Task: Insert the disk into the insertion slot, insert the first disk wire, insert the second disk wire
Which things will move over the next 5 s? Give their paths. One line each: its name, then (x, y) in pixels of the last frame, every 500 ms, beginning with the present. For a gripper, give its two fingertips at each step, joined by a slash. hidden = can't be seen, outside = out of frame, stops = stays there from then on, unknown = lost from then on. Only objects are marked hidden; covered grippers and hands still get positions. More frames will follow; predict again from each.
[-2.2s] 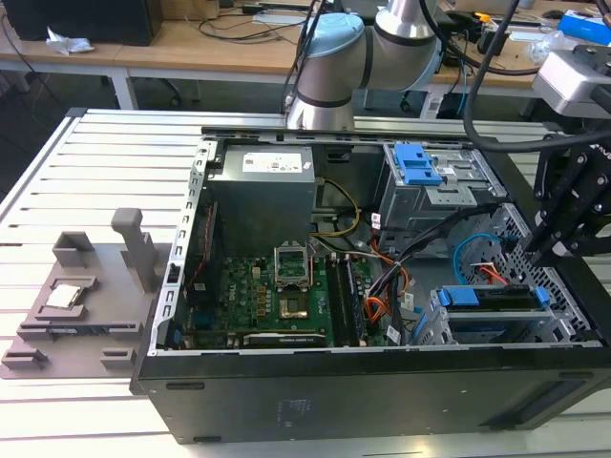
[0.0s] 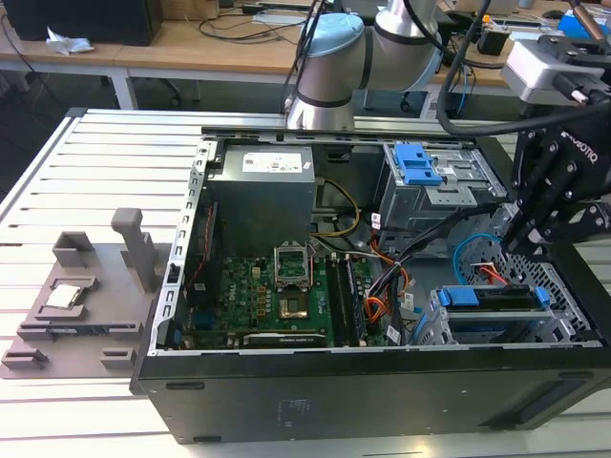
blue disk cable: (474, 249) (474, 249) (474, 249) (474, 249) (474, 249) (474, 249) (474, 249) (474, 248) (474, 249) (475, 257) (475, 262)
gripper: (514, 240)/(520, 251) (507, 229)/(514, 240) (505, 227)/(512, 238) (503, 232)/(511, 242) (501, 235)/(509, 246) (500, 238)/(508, 249) (500, 238)/(507, 249) (502, 241)/(505, 246) (503, 243)/(507, 248) (509, 260)/(512, 264) (508, 269)/(511, 274)

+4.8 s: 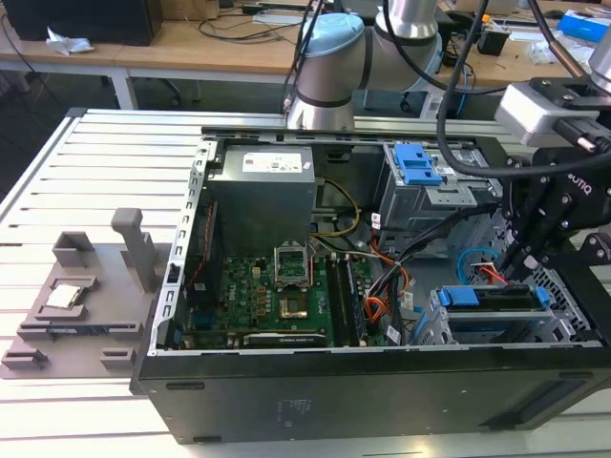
gripper: (509, 267)/(513, 272) (505, 271)/(507, 276) (501, 275)/(503, 280) (498, 278)/(501, 283) (497, 281)/(499, 286) (496, 282)/(498, 287) (495, 281)/(497, 286) (493, 286)/(496, 291) (493, 286)/(495, 291) (497, 275)/(503, 286) (507, 261)/(513, 271)

